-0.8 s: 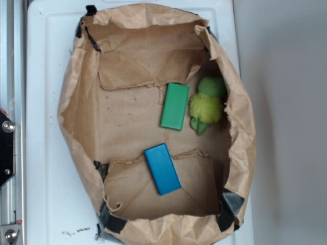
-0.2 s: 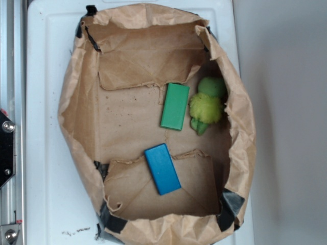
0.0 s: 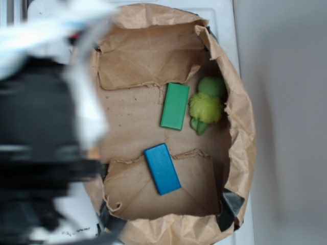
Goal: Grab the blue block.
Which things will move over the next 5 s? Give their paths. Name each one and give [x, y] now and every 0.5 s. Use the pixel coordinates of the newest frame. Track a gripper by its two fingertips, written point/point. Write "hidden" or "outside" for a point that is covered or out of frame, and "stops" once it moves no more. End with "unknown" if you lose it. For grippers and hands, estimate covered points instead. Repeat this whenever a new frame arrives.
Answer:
black robot gripper: outside [146, 214]/[171, 92] [146, 214]/[172, 93] [129, 175]/[174, 89] [112, 135]/[176, 84] [87, 156]/[144, 112] [87, 162]/[141, 120] [129, 164]/[183, 124] [122, 155]/[175, 122] [111, 151]/[161, 120] [109, 153]/[157, 122]

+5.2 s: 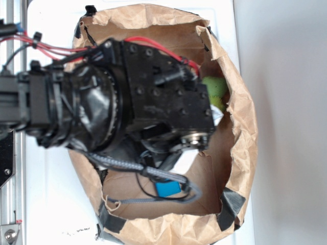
blue block: [162, 169] [162, 169] [162, 169] hidden hidden [162, 169] hidden hidden hidden hidden [141, 169]
black robot gripper: [110, 156]/[158, 124] [126, 164]/[177, 129] [128, 167]/[180, 132] [125, 182]/[177, 151] [127, 183]/[178, 152] [135, 184]/[183, 156] [141, 183]/[188, 157] [143, 179]/[185, 161] [152, 175]/[174, 166] [151, 180]/[172, 169] [142, 183]/[153, 158]

